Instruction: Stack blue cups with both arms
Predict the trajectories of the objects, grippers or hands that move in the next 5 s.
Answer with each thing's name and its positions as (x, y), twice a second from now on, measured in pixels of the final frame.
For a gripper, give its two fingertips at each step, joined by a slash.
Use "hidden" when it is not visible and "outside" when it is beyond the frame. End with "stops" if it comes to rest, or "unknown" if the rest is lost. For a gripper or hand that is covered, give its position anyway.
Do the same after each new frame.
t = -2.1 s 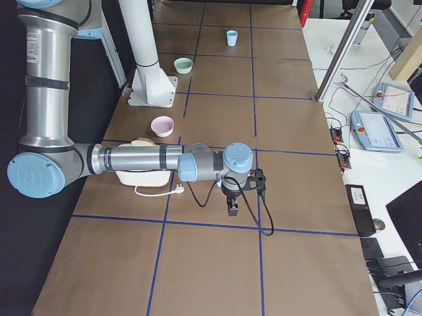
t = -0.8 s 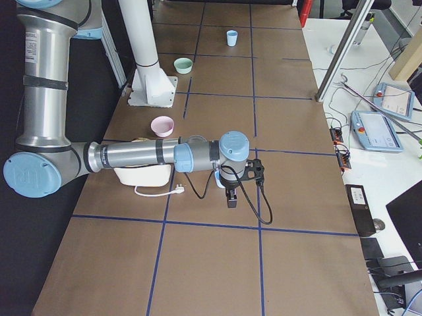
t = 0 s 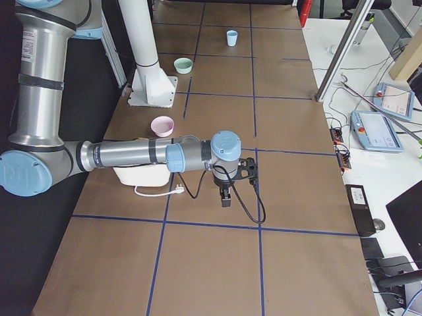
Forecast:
light blue cup: (231, 38) (231, 38) (231, 38) (231, 38) (231, 39) (231, 39) (233, 46) (237, 61) (232, 76) (228, 87) (228, 88)
robot's left gripper: outside (233, 6)/(232, 11) (232, 21)/(232, 26) (229, 28)/(230, 34) (228, 34)/(229, 39) (228, 38)/(229, 41) (233, 40)/(233, 41) (235, 60)/(235, 60) (228, 82)/(228, 82) (225, 86)/(225, 87) (225, 81)/(226, 85)

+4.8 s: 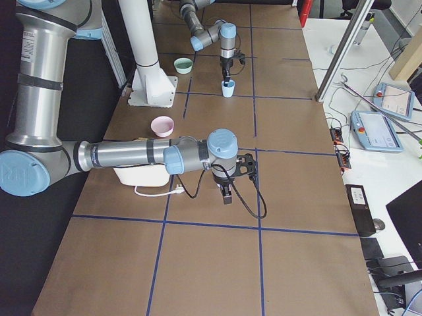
light blue cup: (222, 178) (222, 178) (222, 178) (222, 178) (224, 172) (230, 152) (236, 132) (240, 112) (236, 94) (231, 76) (229, 76)
robot's left gripper: (224, 86)/(225, 87) (227, 69)/(230, 74) (230, 61)/(233, 66) (230, 61)/(233, 66) (230, 61)/(233, 66) (230, 61)/(233, 66) (233, 54)/(235, 59) (234, 45)/(236, 50) stops
robot's right gripper: (223, 178)/(227, 200) (222, 174)/(223, 194) (224, 172)/(224, 191) (226, 170)/(226, 189) (224, 175)/(223, 193) (222, 181)/(222, 191) (230, 161)/(230, 162) (240, 108)/(240, 108) (234, 82)/(234, 82) (229, 81)/(229, 81) (226, 81)/(226, 82)

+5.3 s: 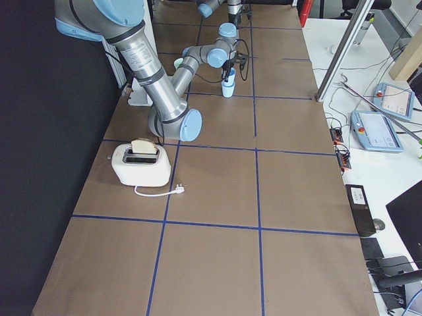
light blue cup: (228, 77) hidden hidden hidden (228, 86) stops
robot's left gripper: (234, 41)/(235, 47) (234, 41)/(235, 47) (239, 31)/(238, 38) (248, 6)/(245, 12) outside/(243, 1) outside/(238, 1) outside/(237, 2) outside/(238, 2) outside/(239, 1) outside outside
robot's right gripper: (226, 81)/(226, 82) (228, 78)/(225, 85) (235, 90)/(231, 103) (242, 128)/(242, 144) (230, 171)/(232, 191) (221, 192)/(224, 213) (218, 197)/(220, 219) (219, 195)/(221, 217) (222, 195)/(224, 217) (222, 196)/(224, 219) (224, 197)/(227, 220)

